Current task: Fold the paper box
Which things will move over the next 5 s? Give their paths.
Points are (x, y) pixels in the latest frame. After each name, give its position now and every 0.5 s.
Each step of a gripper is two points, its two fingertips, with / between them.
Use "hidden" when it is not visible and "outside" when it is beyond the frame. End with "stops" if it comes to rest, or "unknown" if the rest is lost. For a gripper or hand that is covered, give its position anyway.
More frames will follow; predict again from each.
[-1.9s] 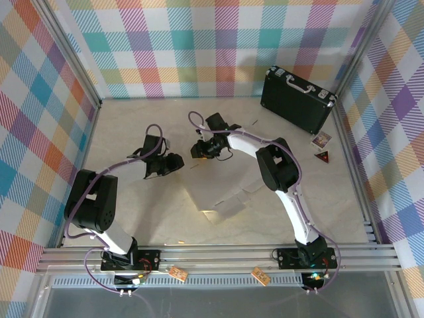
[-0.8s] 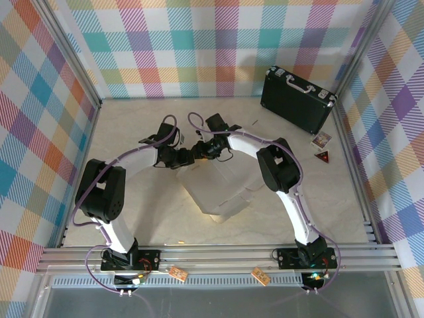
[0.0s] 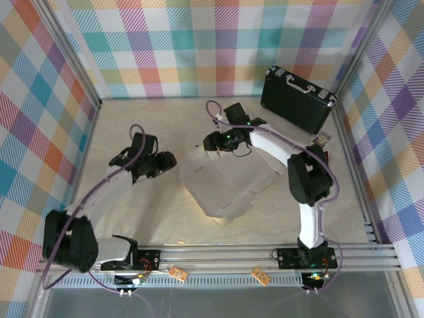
white cardboard box: (227, 181) (227, 181) (225, 166) (216, 157) (196, 166) (198, 174) (199, 180) (201, 184) (202, 184) stops
robot's left gripper: (165, 167)/(174, 162) (185, 195)/(194, 191) (190, 179)/(190, 179) (183, 128)/(183, 128) (194, 126)/(194, 126) (206, 140)/(206, 140) (206, 146)/(206, 146) (208, 149)/(208, 149) stops
robot's right gripper: (204, 149)/(214, 149) (218, 165)/(227, 165) (221, 162)/(230, 162) (236, 139)/(249, 140) (241, 133)/(261, 132) (237, 143)/(251, 141) (239, 135)/(252, 127) (246, 154)/(259, 150) (247, 182)/(254, 184) (234, 179)/(240, 182) (227, 171)/(231, 173)

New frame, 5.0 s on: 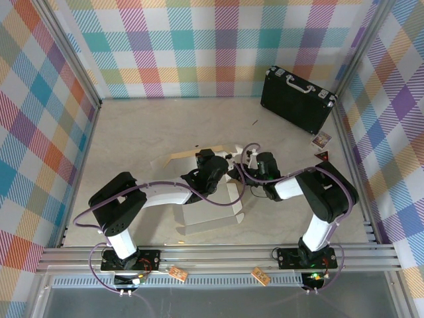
white cardboard box: (201, 187) (200, 189) (203, 188) (207, 187) (207, 186) (209, 186) (211, 185) (211, 184) (212, 182) (211, 180) (211, 179)
robot's left gripper: (207, 151)/(207, 151) (206, 151)/(206, 151) (208, 151)/(208, 151) (211, 150)/(211, 150) (212, 150)/(212, 150) (213, 149)/(213, 152) (158, 141)/(185, 148) (153, 197)/(175, 192) (169, 193)/(190, 188) (171, 180)/(189, 176) (172, 178)/(190, 175)
robot's right gripper: (226, 170)/(231, 172) (221, 167)/(224, 169) (235, 165)/(242, 166) (251, 162)/(262, 159) (242, 163)/(251, 157) (242, 151)/(242, 150) (244, 150)/(244, 149) stops

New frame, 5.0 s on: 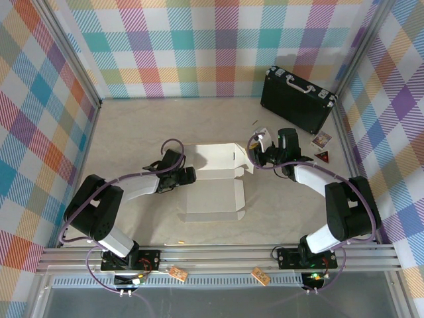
white cardboard box: (211, 179) (211, 178) (212, 177) (212, 177) (212, 177) (211, 184) (210, 192) (209, 191) (208, 191) stops
robot's left gripper: (172, 178)/(190, 175) (180, 174)/(197, 169) (192, 166)/(206, 162) (189, 172)/(204, 169) (167, 144)/(187, 140) (178, 126)/(196, 134) (188, 145)/(201, 156) (197, 157)/(207, 167) (201, 165)/(209, 172) (176, 148)/(190, 161) (160, 166)/(170, 175)
robot's right gripper: (246, 150)/(246, 150) (248, 149)/(248, 149) (248, 150)/(248, 150) (248, 150)/(248, 150) (248, 150)/(248, 150) (245, 152)/(245, 152) (237, 153)/(237, 153) (233, 150)/(233, 150) (231, 151)/(231, 151) stops

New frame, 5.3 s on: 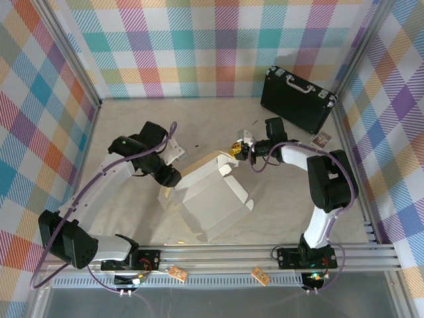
white cardboard box: (206, 194) (206, 194) (206, 194) (207, 192) (207, 189) (207, 187) (208, 185) (208, 184) (209, 184) (205, 191) (206, 189)
robot's left gripper: (168, 172)/(176, 180) (170, 176)/(178, 184) (173, 179)/(180, 186) (171, 177)/(181, 184) (172, 167)/(184, 175) (178, 164)/(190, 170) (182, 167)/(193, 170) (184, 169)/(194, 171) stops
robot's right gripper: (229, 154)/(229, 153) (228, 154)/(228, 153) (228, 154)/(228, 154) (228, 155)/(228, 154) (227, 154)/(227, 154) (217, 141)/(217, 140) (215, 143)/(215, 141) (216, 145)/(217, 140) (220, 147)/(221, 145) (214, 150)/(215, 148) (208, 148)/(209, 148)

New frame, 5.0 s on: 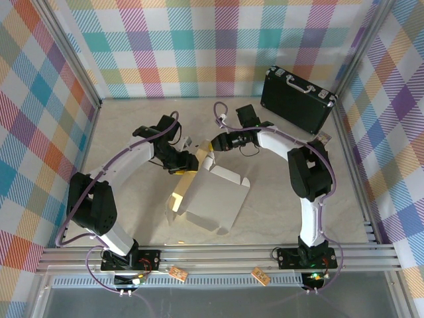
white cardboard box: (206, 189) (201, 191) (191, 201) (195, 193) (198, 187) (201, 188) (202, 190) (203, 191) (202, 191) (201, 192) (203, 196)
robot's left gripper: (186, 172)/(196, 170) (183, 168)/(193, 166) (181, 167)/(191, 165) (179, 167)/(190, 164) (179, 168)/(192, 166) (177, 178)/(189, 179) (177, 179)/(186, 181) stops
robot's right gripper: (208, 148)/(209, 148) (209, 148)/(209, 149) (210, 158)/(210, 158) (208, 165)/(208, 165) (211, 142)/(211, 142) (210, 145)/(210, 144) (209, 145)/(210, 145) (218, 141)/(223, 139) (209, 152)/(212, 145) (206, 152)/(207, 152) (209, 156)/(209, 156)

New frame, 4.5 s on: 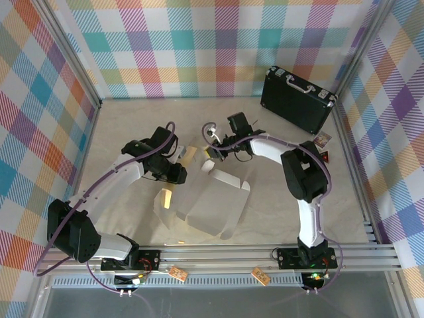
robot's left gripper: (175, 178)/(182, 179) (175, 180)/(182, 181) (179, 185)/(186, 186) stops
robot's right gripper: (206, 152)/(206, 152) (209, 156)/(209, 156) (207, 170)/(207, 170) (200, 173)/(201, 172) (201, 174)/(203, 172) (201, 190)/(202, 181) (214, 183)/(215, 174) (229, 155)/(233, 147) (211, 166)/(212, 157) (207, 174)/(207, 164) (200, 174)/(201, 167)

